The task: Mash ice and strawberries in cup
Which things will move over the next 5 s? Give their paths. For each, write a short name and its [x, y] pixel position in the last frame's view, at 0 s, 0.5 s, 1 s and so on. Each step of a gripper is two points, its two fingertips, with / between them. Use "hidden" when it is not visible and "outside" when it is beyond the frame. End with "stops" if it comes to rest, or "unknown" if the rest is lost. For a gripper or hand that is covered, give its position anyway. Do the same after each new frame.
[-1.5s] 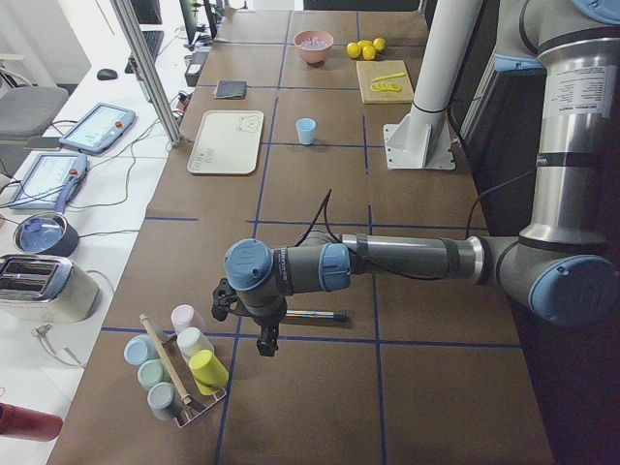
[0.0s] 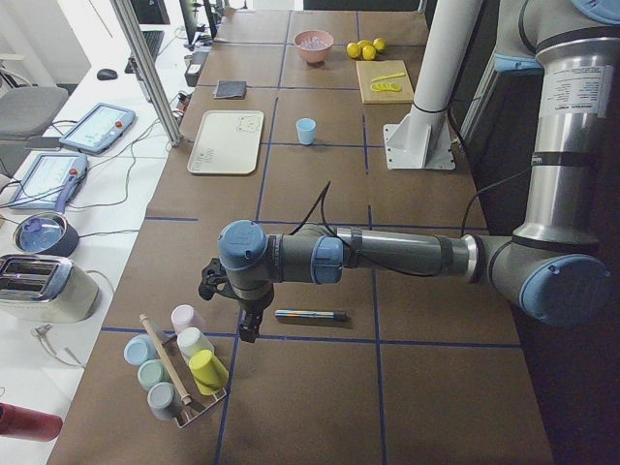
ice cube: [319, 42] [319, 42] [319, 42] [319, 42] [319, 42] [319, 42] [319, 42] [319, 42] [319, 42] [312, 31] [305, 18]
robot's left gripper: [254, 334]/[267, 299] [256, 332]/[269, 298] [257, 329]/[270, 296] [257, 327]/[270, 294] [257, 327]/[270, 294] [257, 326]/[270, 294] [256, 326]/[270, 293] [255, 325]/[269, 292] stops
robot's right gripper: [311, 8]/[308, 2] [311, 20]/[305, 14] [312, 30]/[305, 25] [316, 34]/[309, 29] [319, 38]/[312, 33] [320, 42]/[314, 38] [320, 45]/[315, 42] [319, 46]/[313, 43] [318, 45]/[315, 44] [314, 35]/[312, 34] [308, 18]/[306, 16]

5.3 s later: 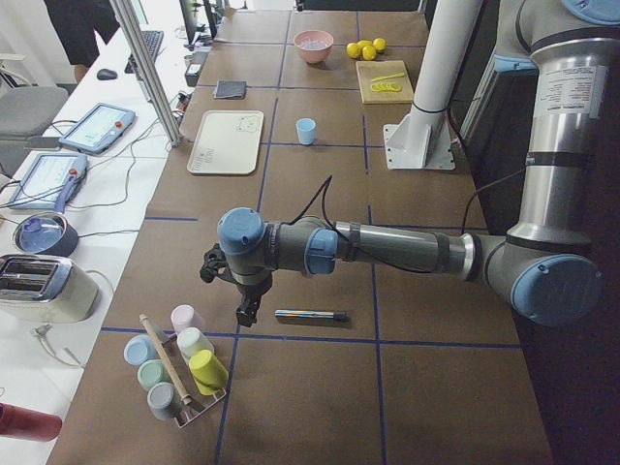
ice cube: [300, 11] [302, 47] [303, 75] [305, 97] [306, 117] [306, 120] [306, 122] hidden hidden hidden hidden
robot's right gripper: [296, 18]/[294, 16] [295, 49]/[295, 47] [304, 102]/[304, 99] [305, 118]/[305, 115] [305, 121]/[305, 117] [305, 122]/[304, 118] [305, 124]/[304, 115] [304, 122]/[303, 108] [302, 85]/[301, 74] [307, 39]/[305, 30] [315, 31]/[312, 23]

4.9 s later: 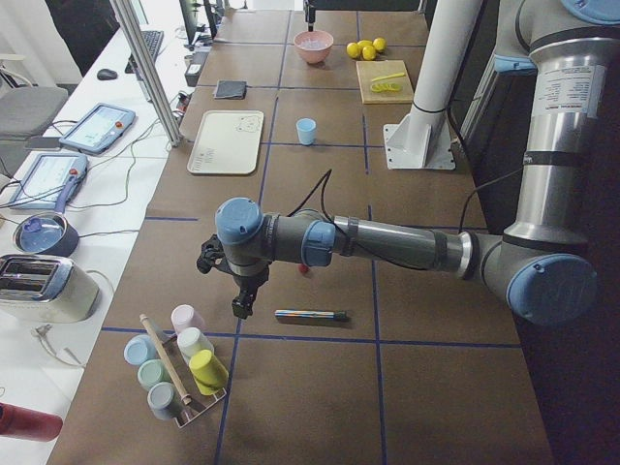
robot's right gripper: [315, 29]/[312, 21] [315, 36]/[313, 27] [318, 45]/[316, 36] [320, 49]/[318, 40] [319, 52]/[318, 45] [320, 52]/[318, 46] [321, 52]/[318, 46] [321, 53]/[319, 47] [321, 53]/[319, 47] [319, 48]/[318, 46] [313, 31]/[312, 28]

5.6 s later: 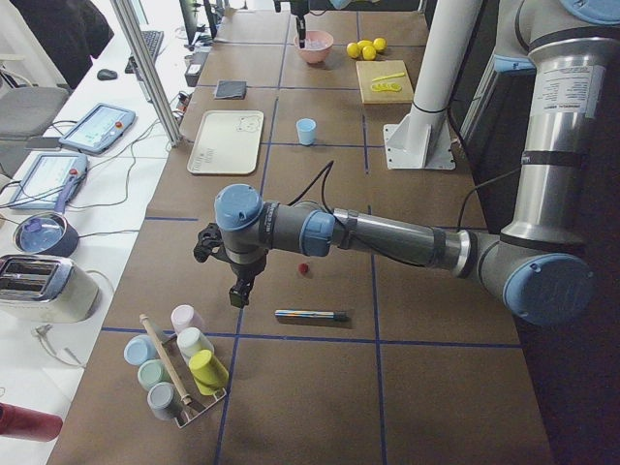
ice cube: [302, 47] [302, 76] [301, 104] [302, 119] [304, 120] [305, 122] hidden hidden hidden hidden hidden
robot's right gripper: [300, 54]/[300, 52] [299, 94]/[299, 92] [299, 119]/[299, 116] [302, 122]/[302, 119] [303, 123]/[303, 120] [304, 124]/[303, 118] [304, 124]/[303, 113] [301, 114]/[301, 102] [298, 71]/[298, 61] [299, 34]/[298, 25] [304, 25]/[300, 16]

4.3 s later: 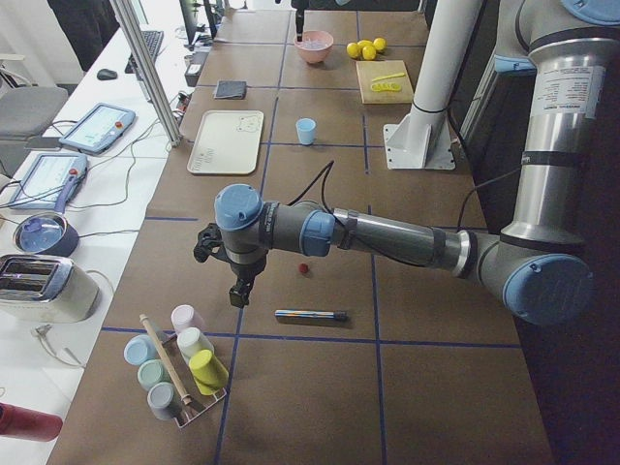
robot's right gripper: [297, 45]/[298, 35] [304, 24]/[301, 14] [304, 31]/[300, 21] [310, 44]/[306, 34] [311, 49]/[307, 40] stops

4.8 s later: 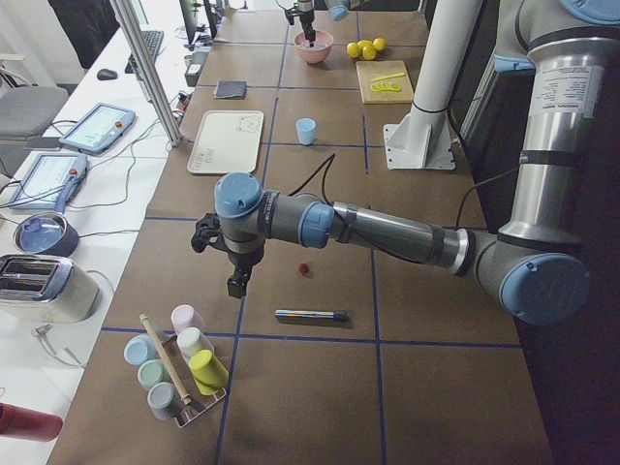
ice cube: [312, 46] [311, 42] [309, 38] [302, 27] [300, 41] [301, 70] [303, 87] [305, 105] [306, 120] [306, 122] hidden
robot's right gripper: [310, 51]/[306, 44] [310, 51]/[307, 45] [308, 45]/[306, 43] [303, 29]/[302, 27] [291, 38]/[291, 35] [299, 73]/[299, 71] [301, 110]/[301, 107] [305, 120]/[305, 117] [304, 123]/[304, 119] [304, 124]/[304, 117] [304, 124]/[304, 111]

